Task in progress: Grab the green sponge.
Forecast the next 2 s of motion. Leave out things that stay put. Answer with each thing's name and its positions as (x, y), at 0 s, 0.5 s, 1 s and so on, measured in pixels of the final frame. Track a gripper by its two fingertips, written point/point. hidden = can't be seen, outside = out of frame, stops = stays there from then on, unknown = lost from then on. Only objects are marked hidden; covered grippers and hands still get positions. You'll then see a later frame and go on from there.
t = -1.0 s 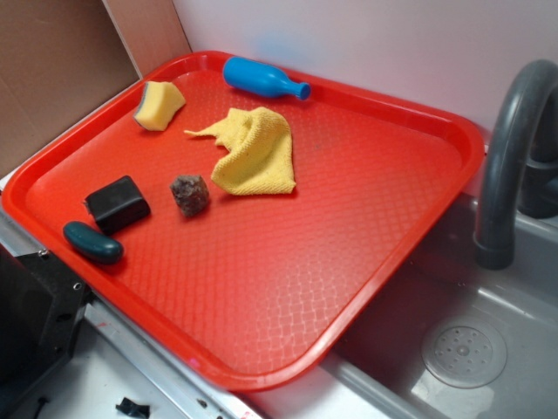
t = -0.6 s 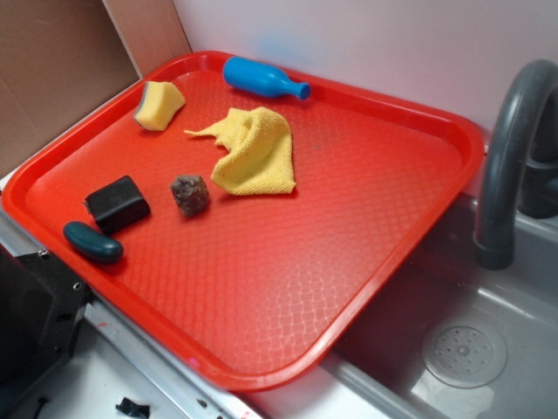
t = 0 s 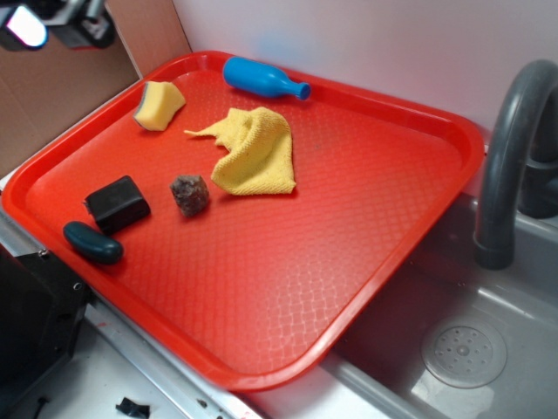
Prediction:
yellow sponge with green backing: (160, 106) (160, 106) (160, 106) (162, 105) (153, 84)
robot's right gripper: (45, 37)/(100, 33) (97, 63)/(146, 53) (130, 97)/(178, 95) (159, 106)/(196, 107) (157, 108)/(181, 107)

